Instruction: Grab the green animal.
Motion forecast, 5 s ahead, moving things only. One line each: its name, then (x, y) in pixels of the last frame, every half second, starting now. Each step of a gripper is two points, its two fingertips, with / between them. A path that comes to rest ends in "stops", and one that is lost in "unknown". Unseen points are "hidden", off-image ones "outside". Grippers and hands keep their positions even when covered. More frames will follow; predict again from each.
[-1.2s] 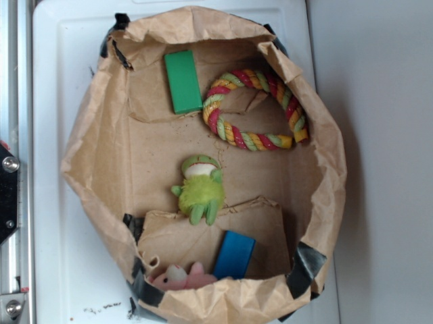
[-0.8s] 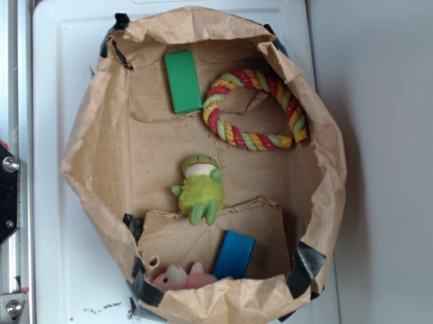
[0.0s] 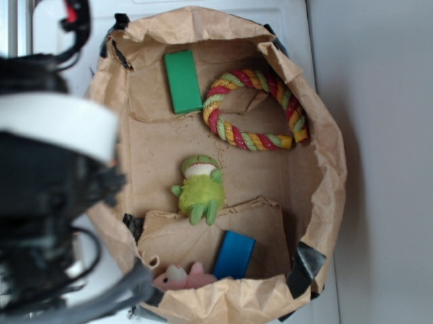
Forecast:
black robot gripper: (41, 243)/(44, 138) (138, 246)/(169, 140) (143, 233)/(206, 144) (146, 201)/(237, 138) (150, 187)/(246, 132) (151, 180)/(250, 129) (147, 180)/(246, 133) (147, 183)/(244, 142) (166, 180)/(264, 139) (150, 182)/(250, 143) (144, 190)/(242, 158)

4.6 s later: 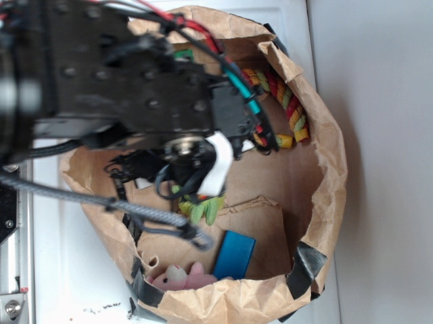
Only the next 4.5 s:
green plush frog: (200, 190) (200, 190) (200, 190) hidden hidden hidden hidden (153, 115) (170, 119) (191, 124)
black robot gripper: (145, 183)/(246, 145) (144, 192)/(241, 161) (154, 199)/(242, 172) (179, 201)/(251, 177) (211, 194)/(263, 176) (229, 184)/(261, 168) (194, 158)/(202, 131) (162, 135)/(151, 98) (179, 139)/(177, 99) (200, 144)/(202, 103)

